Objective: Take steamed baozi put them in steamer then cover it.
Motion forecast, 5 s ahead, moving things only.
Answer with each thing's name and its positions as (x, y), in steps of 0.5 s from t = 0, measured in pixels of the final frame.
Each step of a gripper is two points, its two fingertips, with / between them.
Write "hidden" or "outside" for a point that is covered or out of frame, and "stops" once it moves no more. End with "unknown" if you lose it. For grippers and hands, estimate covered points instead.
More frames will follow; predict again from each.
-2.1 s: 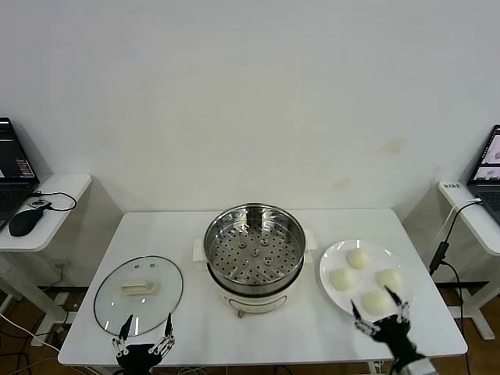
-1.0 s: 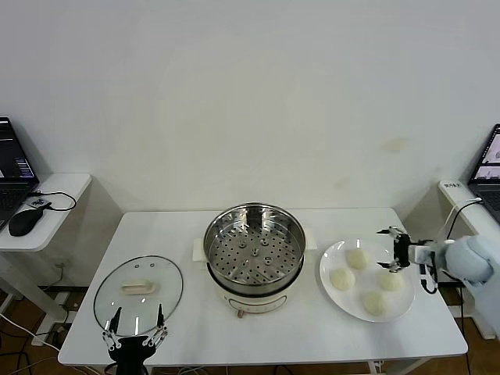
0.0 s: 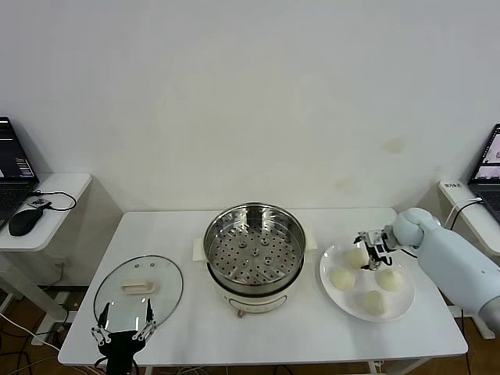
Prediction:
white baozi: (358, 259) (358, 257) (361, 237) (317, 196) (261, 209) (248, 223) stops
robot's left gripper: (107, 303)/(147, 300) (107, 302)/(146, 298) (109, 299)/(149, 296) (104, 296)/(144, 291) (95, 294)/(136, 288) (95, 293)/(136, 288) (94, 293)/(135, 287) (91, 287)/(132, 282) (92, 286)/(134, 282) (88, 288)/(130, 284) (83, 288)/(125, 284)
robot's right gripper: (356, 248)/(362, 270) (356, 249)/(362, 266) (353, 219)/(359, 238) (296, 187)/(306, 207) (249, 210)/(264, 224) (243, 222)/(260, 232) (240, 214)/(264, 228) (285, 197)/(302, 223) (350, 236)/(361, 267) (360, 265)/(370, 295) (348, 267)/(356, 294)

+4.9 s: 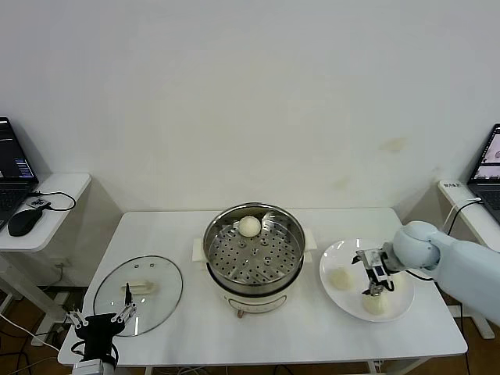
white baozi: (342, 279) (342, 279) (342, 277) (351, 246) (298, 214) (241, 227) (230, 243) stops
robot's left gripper: (83, 288)/(125, 283) (83, 289)/(125, 284) (83, 290)/(125, 285) (88, 286)/(129, 282) (84, 284)/(126, 280) (82, 284)/(125, 279) (83, 283)/(125, 278) (83, 281)/(126, 277) (91, 283)/(133, 279) (94, 285)/(136, 282) (92, 287)/(133, 284)
robot's right gripper: (351, 266)/(360, 294) (340, 270)/(347, 294) (343, 269)/(348, 287) (344, 228)/(348, 248) (278, 203)/(281, 223) (233, 224)/(236, 244) (228, 231)/(230, 256) (270, 210)/(276, 239) (344, 239)/(353, 270) (372, 272)/(382, 303) (375, 287)/(385, 318)

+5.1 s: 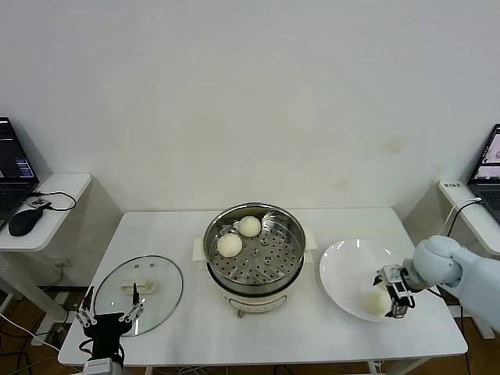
white baozi: (376, 302) (376, 302) (372, 284) (343, 242) (296, 225) (255, 251) (252, 263) (252, 267) stops
robot's left gripper: (92, 287)/(133, 284) (91, 286)/(132, 283) (90, 286)/(132, 282) (90, 283)/(132, 279) (82, 284)/(124, 279) (78, 283)/(121, 277) (78, 283)/(121, 277) (77, 281)/(120, 275) (82, 276)/(125, 271) (89, 277)/(131, 274) (90, 282)/(131, 280)
robot's right gripper: (375, 289)/(385, 319) (374, 293)/(381, 316) (372, 278)/(378, 300) (340, 220)/(345, 242) (274, 213)/(285, 234) (246, 246)/(263, 263) (243, 260)/(263, 273) (243, 246)/(270, 263) (312, 213)/(327, 241) (379, 245)/(387, 275) (396, 266)/(404, 294)

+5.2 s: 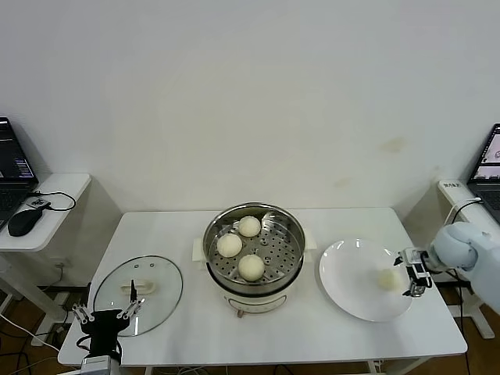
white baozi: (389, 280) (389, 278) (388, 272) (372, 241) (312, 211) (276, 225) (274, 238) (274, 242) stops
robot's left gripper: (89, 283)/(131, 280) (87, 284)/(129, 281) (86, 283)/(128, 280) (91, 280)/(132, 277) (90, 279)/(131, 276) (89, 280)/(130, 276) (89, 279)/(130, 275) (88, 277)/(130, 273) (89, 275)/(131, 272) (92, 270)/(132, 270) (95, 268)/(125, 281)
robot's right gripper: (396, 268)/(403, 296) (389, 269)/(394, 294) (390, 268)/(393, 286) (373, 228)/(376, 247) (305, 201)/(307, 221) (277, 219)/(278, 239) (276, 234)/(276, 253) (276, 225)/(276, 253) (291, 202)/(282, 232) (319, 179)/(295, 202) (403, 205)/(368, 213)

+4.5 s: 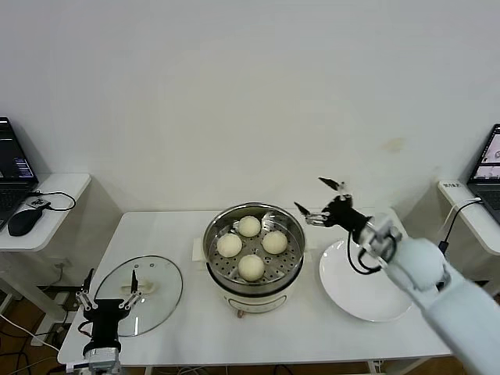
glass lid with cream handle: (138, 295) (138, 295) (138, 295) (138, 295) (138, 295) (138, 295) (131, 292) (118, 274) (135, 245) (175, 229) (210, 228)
robot's left gripper: (92, 269)/(132, 270) (96, 269)/(125, 283) (114, 283)/(128, 301) (123, 272)/(133, 291) (127, 261)/(136, 279) (131, 260)/(137, 273) (130, 265)/(131, 268) (116, 250)/(117, 252) (127, 213)/(128, 215) (166, 197)/(167, 199) (210, 197)/(210, 200)
robot's right gripper: (323, 178)/(297, 200) (408, 209)/(373, 215) (448, 247)/(409, 246) (460, 263)/(420, 261) (460, 271)/(419, 268) (455, 273)/(415, 270) (449, 273)/(410, 271) (439, 274)/(400, 273) (420, 278)/(383, 280) (416, 279)/(378, 281) (411, 282)/(373, 285)

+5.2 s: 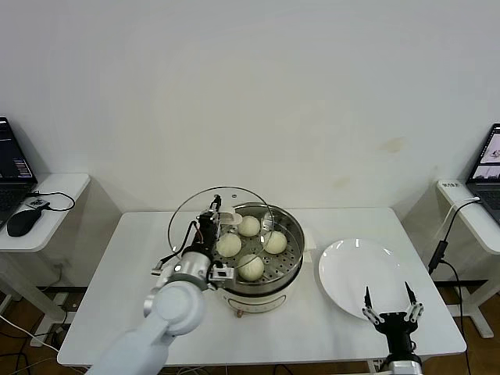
glass lid with cream handle: (221, 228) (237, 231) (249, 235) (252, 240) stops
robot's left gripper: (218, 196)/(218, 199) (232, 200)/(233, 202) (247, 203)/(247, 205) (252, 208)/(252, 210) (254, 211)/(254, 213) (256, 212)/(256, 214) (255, 207)/(256, 218) (238, 206)/(243, 230) (196, 224)/(220, 247) (134, 259)/(172, 267) (110, 300)/(148, 298)
robot's right gripper: (408, 284)/(370, 287) (402, 285)/(366, 289) (398, 286)/(363, 290) (396, 287)/(361, 291) (394, 287)/(359, 291) (391, 287)/(356, 292) (388, 287)/(354, 292) (389, 289)/(354, 294) (387, 290)/(352, 296) (378, 297)/(344, 303) (368, 307)/(334, 315)

